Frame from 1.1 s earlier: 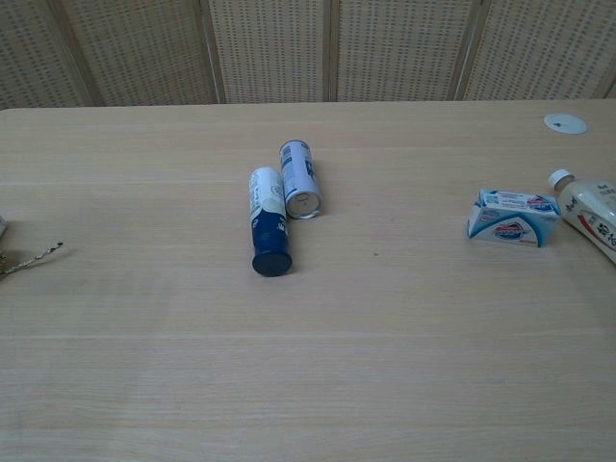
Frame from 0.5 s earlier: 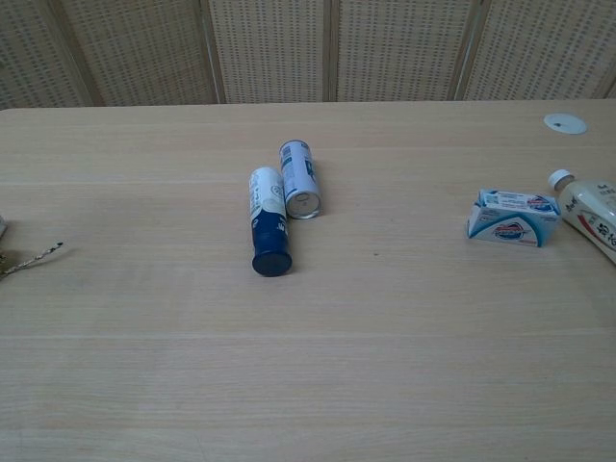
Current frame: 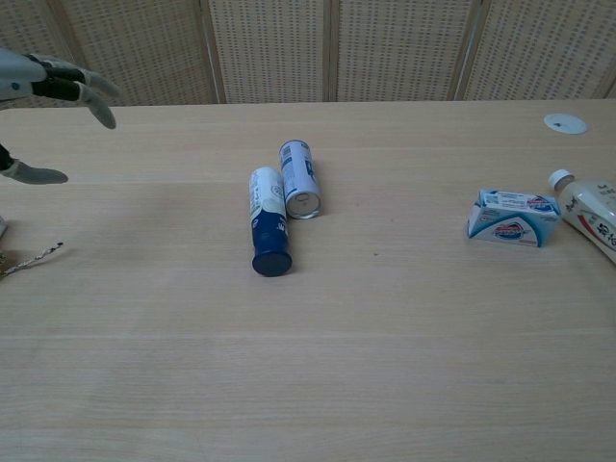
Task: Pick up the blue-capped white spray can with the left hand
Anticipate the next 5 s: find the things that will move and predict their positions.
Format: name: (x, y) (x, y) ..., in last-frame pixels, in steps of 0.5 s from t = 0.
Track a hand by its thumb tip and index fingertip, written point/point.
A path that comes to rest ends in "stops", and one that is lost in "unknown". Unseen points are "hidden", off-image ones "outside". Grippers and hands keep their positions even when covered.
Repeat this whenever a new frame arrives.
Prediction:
blue-capped white spray can: (269, 220) (269, 220) (269, 220) (270, 220) (269, 221) (259, 223) (239, 227) (233, 228) (248, 226) (252, 226) (224, 230)
five-fingered robot hand: (67, 179)/(114, 128) (156, 190)/(196, 148) (219, 218)/(255, 183) (239, 243)/(274, 210) (251, 255)/(285, 222) (237, 258)/(272, 224) (203, 259)/(238, 226) (198, 253)/(225, 223) (203, 253)/(256, 195) (212, 263)/(267, 207) (208, 266)/(245, 227)

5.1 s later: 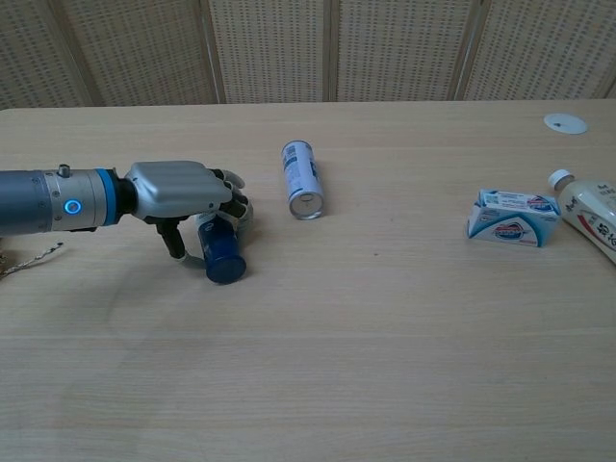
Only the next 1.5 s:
blue-capped white spray can: (218, 231) (174, 223) (154, 169) (123, 13)
five-fingered robot hand: (207, 267)/(239, 231) (185, 244)/(209, 216) (167, 164)/(159, 143) outside

